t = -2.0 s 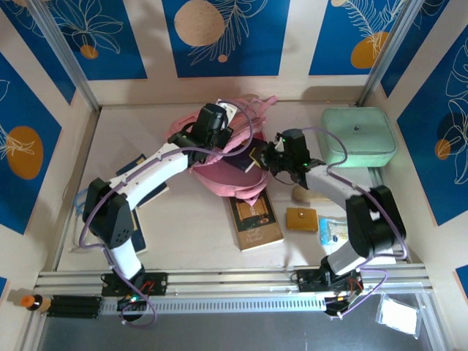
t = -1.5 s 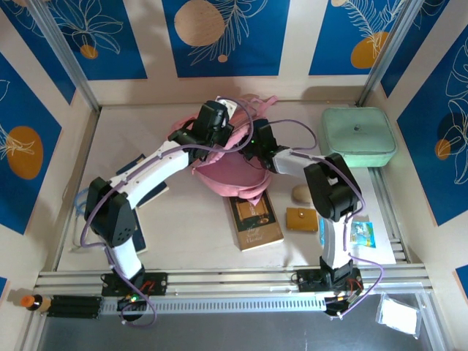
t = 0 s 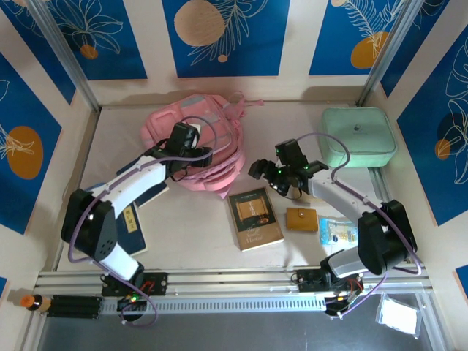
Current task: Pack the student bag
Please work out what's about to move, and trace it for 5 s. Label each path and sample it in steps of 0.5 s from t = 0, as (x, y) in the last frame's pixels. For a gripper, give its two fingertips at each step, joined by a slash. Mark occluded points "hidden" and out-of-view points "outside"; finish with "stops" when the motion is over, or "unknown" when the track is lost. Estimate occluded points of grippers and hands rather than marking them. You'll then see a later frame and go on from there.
brown and black book: (255, 219) (256, 218) (260, 212) (263, 208) (263, 208) (263, 208) (264, 207) (266, 204) (265, 202) (254, 183) (237, 152)
robot's left gripper: (188, 152)/(206, 154) (197, 162)/(220, 160) (216, 169)/(236, 167) (233, 195)/(248, 191) (238, 200)/(250, 197) (239, 202)/(250, 198) (242, 201)/(253, 196) (250, 191)/(258, 187) (252, 190)/(258, 188) (251, 191)/(253, 190) (230, 157)/(232, 156)
robot's right gripper: (252, 174)/(270, 185) (241, 194)/(259, 201) (252, 184)/(267, 194) (267, 182)/(281, 189) (272, 193)/(283, 197) (272, 196)/(282, 200) (273, 195)/(282, 200) (274, 194)/(283, 199) (276, 194)/(281, 196) (275, 192)/(282, 197) (267, 164)/(280, 177)

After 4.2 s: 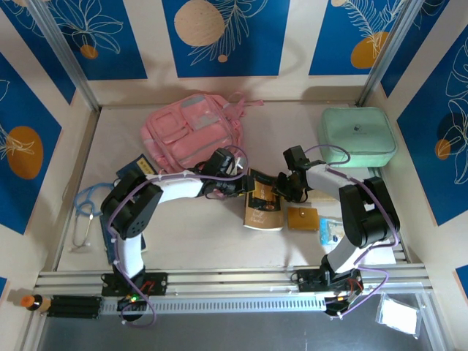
brown and black book: (264, 201) (247, 170) (231, 139) (230, 127) (227, 128) (235, 131) (245, 133) (256, 135) (273, 148) stops
robot's left gripper: (251, 191)/(256, 189) (249, 187)/(251, 186) (216, 136)/(218, 135) (213, 125)/(214, 123) (215, 124)/(215, 122) (214, 132)/(214, 130) (212, 136)/(212, 134) (200, 153)/(219, 144) (198, 151)/(218, 159) (196, 152)/(211, 162) (203, 157)/(209, 161)
robot's right gripper: (276, 194)/(281, 196) (272, 185)/(284, 193) (264, 155)/(274, 170) (250, 143)/(252, 162) (236, 141)/(236, 160) (242, 139)/(240, 151) (243, 146)/(243, 148) (267, 144)/(268, 146) (284, 157)/(286, 159) stops

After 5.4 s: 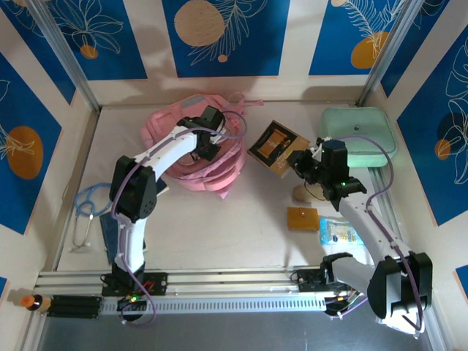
pink backpack: (197, 143) (205, 146) (214, 149) (221, 152) (223, 152) (224, 153) (223, 152) (224, 153) (224, 154) (227, 155) (235, 148)
brown and black book: (279, 148) (266, 147) (254, 146) (244, 144) (243, 144) (234, 146) hidden (230, 147) hidden hidden hidden
robot's left gripper: (204, 152)/(205, 153) (205, 135)/(205, 135) (219, 136)/(219, 136) (222, 135)/(223, 135) (225, 135)/(225, 135) (226, 135)/(226, 135) (225, 133)/(225, 133) (225, 134)/(226, 134) (221, 142)/(237, 149) (185, 161)/(205, 157) (204, 156)/(221, 149)
robot's right gripper: (289, 157)/(291, 159) (280, 161)/(281, 163) (256, 157)/(257, 159) (252, 149)/(253, 151) (249, 150)/(250, 152) (239, 147)/(240, 149) (229, 140)/(231, 145) (244, 138)/(252, 154) (281, 154)/(296, 171) (264, 149)/(282, 161) (261, 152)/(279, 164)

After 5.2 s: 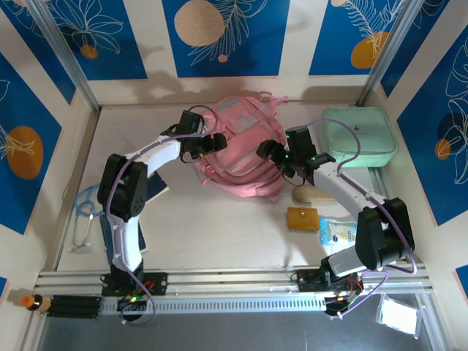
dark blue book with yellow label: (142, 181) (144, 181) (146, 182) (166, 190) (179, 195) (179, 195) (179, 195) (181, 194) (184, 192) stops
robot's left gripper: (207, 152)/(224, 146) (151, 169)/(173, 157) (158, 186)/(177, 174) (189, 198)/(208, 187) (168, 189)/(186, 174) (159, 204)/(173, 191) (161, 206)/(172, 197) (164, 207)/(170, 202) (169, 198)/(174, 193) (173, 199)/(177, 194) (173, 204)/(177, 199)
robot's right gripper: (262, 152)/(280, 164) (249, 153)/(270, 163) (245, 154)/(267, 163) (238, 153)/(259, 161) (206, 170)/(223, 170) (197, 189)/(204, 188) (199, 193)/(204, 192) (200, 194)/(204, 193) (202, 194)/(206, 193) (206, 192)/(209, 192) (207, 192)/(209, 191)

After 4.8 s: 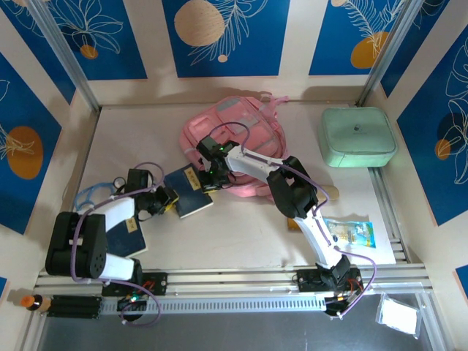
dark blue book with yellow label: (187, 191) (187, 189) (188, 185) (198, 159) (208, 133) (215, 116) (215, 118) (235, 123) (269, 131) (293, 138) (305, 143)
robot's left gripper: (172, 204)/(177, 198) (175, 201)/(179, 196) (178, 192)/(179, 191) (164, 166)/(165, 165) (190, 136)/(191, 135) (209, 128)/(209, 127) (209, 128)/(209, 127) (204, 138)/(215, 128) (220, 151)/(242, 152) (248, 156)/(262, 168) (250, 161)/(256, 166)
robot's right gripper: (207, 192)/(209, 191) (207, 192)/(209, 191) (206, 191)/(210, 191) (214, 163)/(228, 167) (231, 141)/(242, 155) (225, 131)/(228, 146) (225, 128)/(225, 136) (237, 131)/(237, 132) (275, 137)/(276, 138) (299, 151)/(300, 152) (309, 154)/(310, 155)

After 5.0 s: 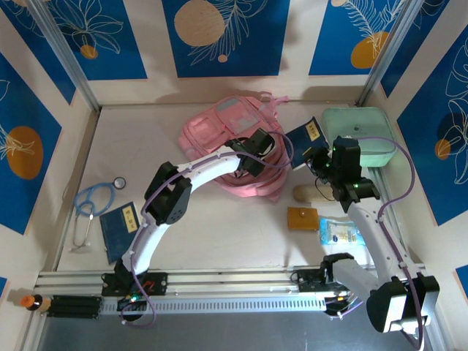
pink backpack: (235, 146) (235, 146) (235, 152) (236, 156) (236, 156) (237, 156) (236, 156) (234, 156) stops
dark blue book with yellow label: (305, 143) (318, 146) (304, 153) (265, 159) (256, 156) (248, 153) (244, 152) hidden hidden hidden hidden
dark blue book with yellow label: (123, 233) (123, 233) (123, 233) (123, 233) (123, 233) (123, 233) (123, 233) (123, 233) (123, 233) (123, 233) (132, 225)
robot's left gripper: (250, 161)/(256, 166) (249, 157)/(250, 157) (238, 140)/(239, 140) (236, 138)/(236, 139) (235, 139)/(236, 139) (234, 139)/(235, 139) (234, 140)/(235, 140) (230, 154)/(246, 161) (155, 185)/(180, 178) (132, 221)/(155, 206) (144, 219)/(163, 203)
robot's right gripper: (309, 154)/(310, 155) (320, 156)/(321, 158) (308, 163)/(309, 164) (272, 166)/(273, 167) (255, 153)/(256, 154) (245, 145)/(249, 152) (260, 159)/(267, 173) (287, 153)/(302, 169) (263, 146)/(282, 159) (252, 146)/(272, 157) (252, 147)/(272, 158)

